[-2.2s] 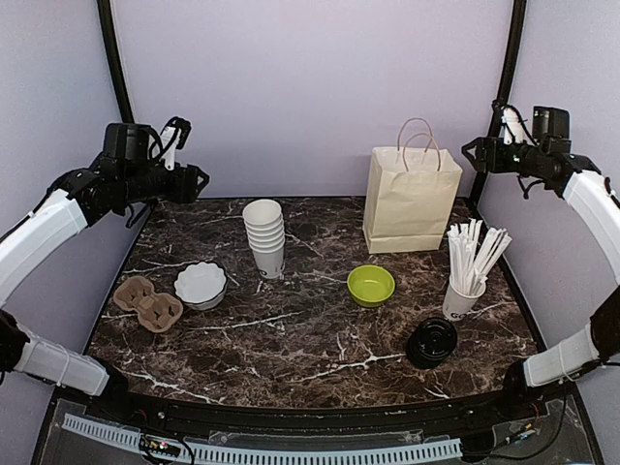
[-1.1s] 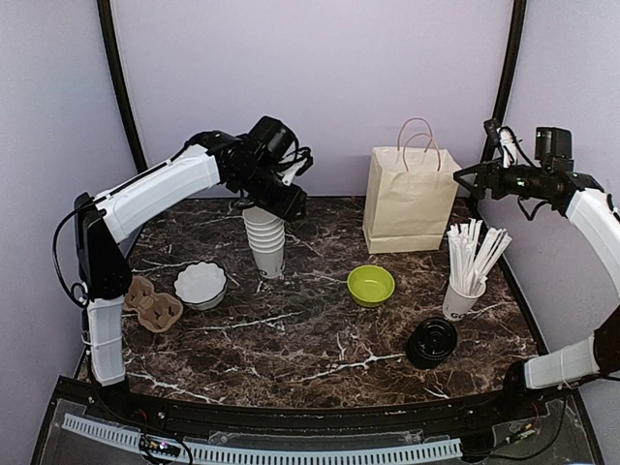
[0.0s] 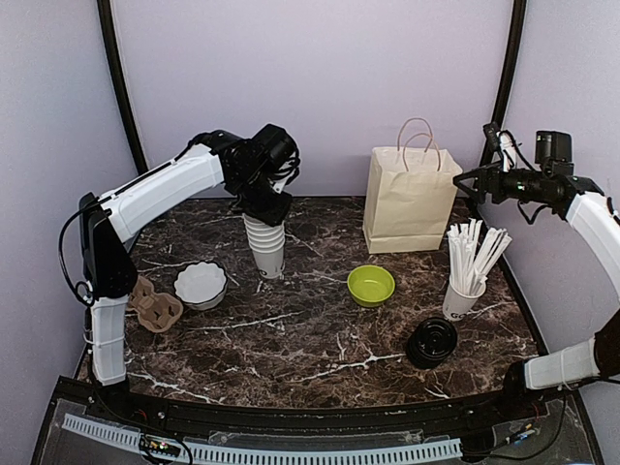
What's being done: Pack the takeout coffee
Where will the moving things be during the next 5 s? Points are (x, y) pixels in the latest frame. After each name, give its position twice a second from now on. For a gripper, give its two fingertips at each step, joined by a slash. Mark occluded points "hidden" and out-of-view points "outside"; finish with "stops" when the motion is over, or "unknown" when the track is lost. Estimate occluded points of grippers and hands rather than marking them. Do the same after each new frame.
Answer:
white paper cup: (263, 227) (257, 221) (250, 208) (265, 242) (281, 278) (295, 311) (303, 325) stops
stack of white paper cups: (265, 242) (260, 237) (257, 225) (260, 226) (264, 227) stops
robot's left gripper: (271, 219)/(280, 223) (273, 216)/(274, 217) (261, 192)/(262, 192) (269, 186)/(270, 186) (291, 190)/(292, 191) (306, 305)/(306, 306) (315, 324)/(316, 325) (306, 327)/(314, 340) (307, 312)/(322, 332) (300, 307)/(318, 330) (292, 299)/(311, 320)
robot's right gripper: (455, 180)/(473, 173) (454, 183)/(472, 176) (454, 183)/(472, 176) (454, 184)/(471, 177) (460, 184)/(476, 172) (441, 295)/(435, 264) (445, 340)/(434, 317) (455, 350)/(444, 333) (462, 357)/(450, 343) (457, 356)/(444, 342) (454, 353)/(444, 342)

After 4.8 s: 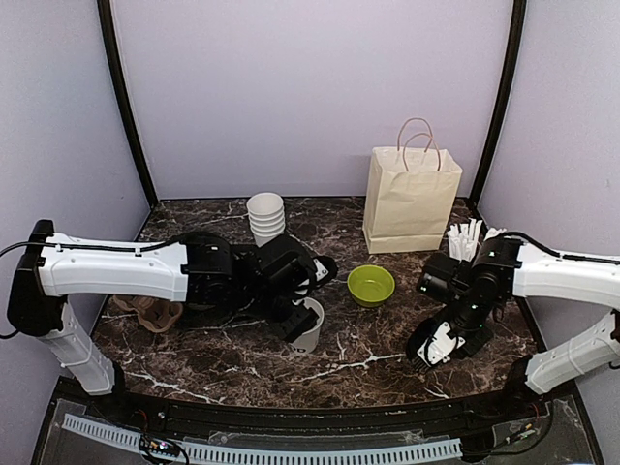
black cup lid: (435, 336) (435, 336) (435, 336) (431, 325) (376, 281) (334, 226) (317, 203) (313, 206) (307, 217) (301, 227) (298, 249)
robot's left gripper: (294, 303)/(313, 324) (293, 296)/(311, 317) (293, 293)/(312, 314) (292, 292)/(311, 313) (274, 255)/(306, 289) (258, 202)/(293, 248) (283, 195)/(318, 247) (294, 191)/(328, 236) (303, 190)/(332, 228) (297, 200)/(323, 234) (284, 240)/(306, 271)
robot's right gripper: (456, 355)/(444, 342) (455, 353)/(444, 343) (453, 352)/(447, 345) (447, 344)/(444, 341) (398, 305)/(395, 302) (337, 230)/(334, 228) (331, 218)/(327, 216) (334, 215)/(329, 212) (335, 219)/(329, 216) (344, 231)/(336, 215) (351, 257)/(358, 242)

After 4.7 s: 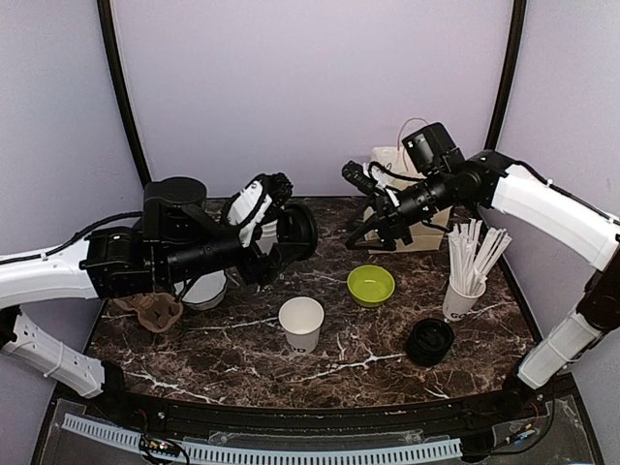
black cup lid: (298, 232) (298, 261) (298, 290) (301, 305) (303, 305) (303, 310) (305, 309) (305, 310) (303, 313) (308, 314) (302, 310)
robot's left gripper: (282, 214)/(306, 246) (286, 259)/(306, 288) (286, 276)/(306, 301) (290, 289)/(309, 314) (294, 289)/(312, 314) (295, 293)/(314, 317) (298, 297)/(316, 321) (294, 296)/(312, 320) (296, 297)/(314, 321) (301, 300)/(319, 323) (295, 294)/(314, 318)
robot's right gripper: (348, 245)/(348, 228) (353, 256)/(363, 242) (353, 252)/(364, 240) (352, 253)/(363, 242) (352, 254)/(362, 242) (351, 256)/(361, 245) stops

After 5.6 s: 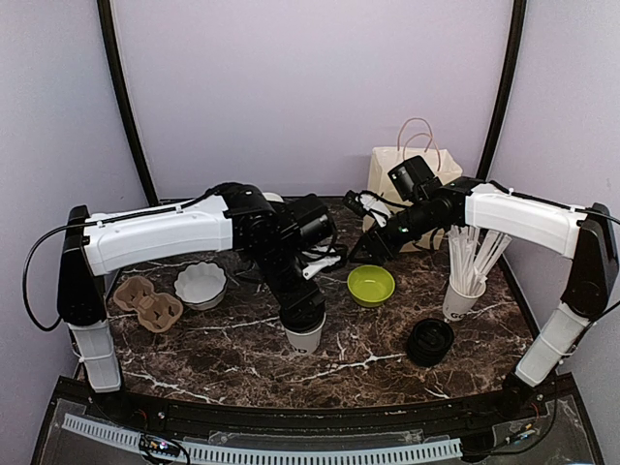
robot's left gripper: (295, 296)/(313, 319) (296, 297)/(314, 321) (297, 301)/(315, 324) (293, 295)/(311, 319) (292, 299)/(310, 323) (296, 298)/(314, 322) (303, 296)/(320, 320) (303, 298)/(320, 322) (307, 292)/(325, 317) (301, 293)/(318, 318) (304, 297)/(321, 322)

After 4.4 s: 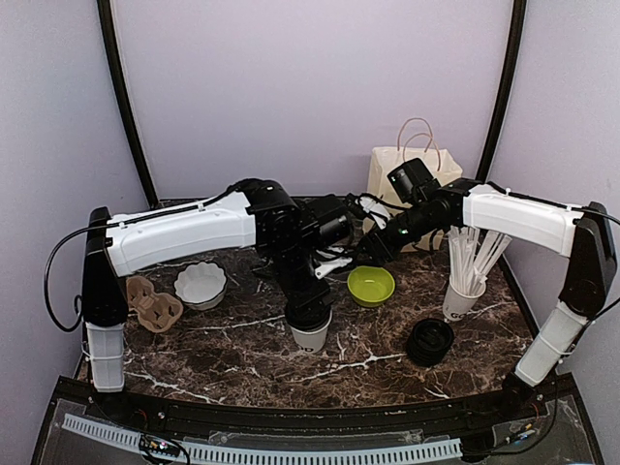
robot's left gripper: (301, 293)/(318, 318) (303, 297)/(320, 322) (301, 291)/(325, 326) (262, 277)/(289, 293) (286, 297)/(307, 298) (296, 302)/(310, 302) (290, 302)/(308, 302) (293, 305)/(304, 305) (288, 304)/(303, 304) (275, 281)/(297, 285) (285, 283)/(304, 287)
robot's right gripper: (351, 261)/(361, 250) (351, 261)/(361, 250) (351, 261)/(361, 250) (353, 286)/(360, 279) (340, 317)/(345, 316) (333, 315)/(337, 315) (333, 317)/(336, 318) (332, 317)/(335, 318) (331, 315)/(335, 315) (330, 302)/(336, 300) (330, 309)/(336, 305)

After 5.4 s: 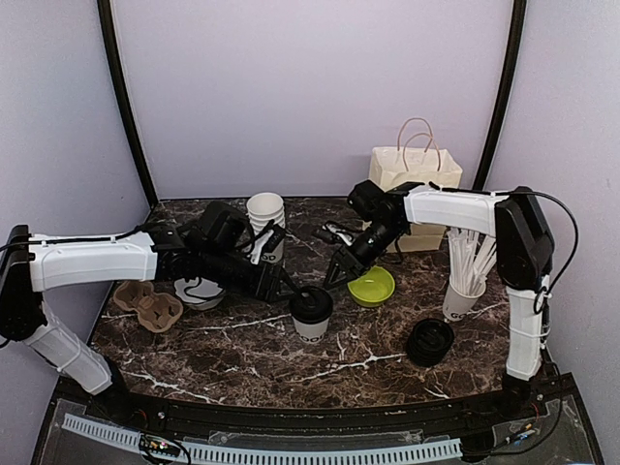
robot's left gripper: (279, 291)/(298, 294) (272, 280)/(288, 279) (285, 290)/(301, 289) (291, 290)/(302, 289) (284, 294)/(292, 292) (274, 291)/(290, 288) (276, 263)/(303, 277) (284, 278)/(310, 304) (290, 280)/(315, 307) (293, 286)/(315, 310) (294, 285)/(313, 306)
robot's right gripper: (326, 288)/(332, 285) (343, 294)/(352, 290) (330, 321)/(338, 317) (324, 320)/(332, 319) (329, 308)/(338, 307) (328, 297)/(334, 295) (341, 284)/(347, 274) (374, 258)/(379, 246) stops

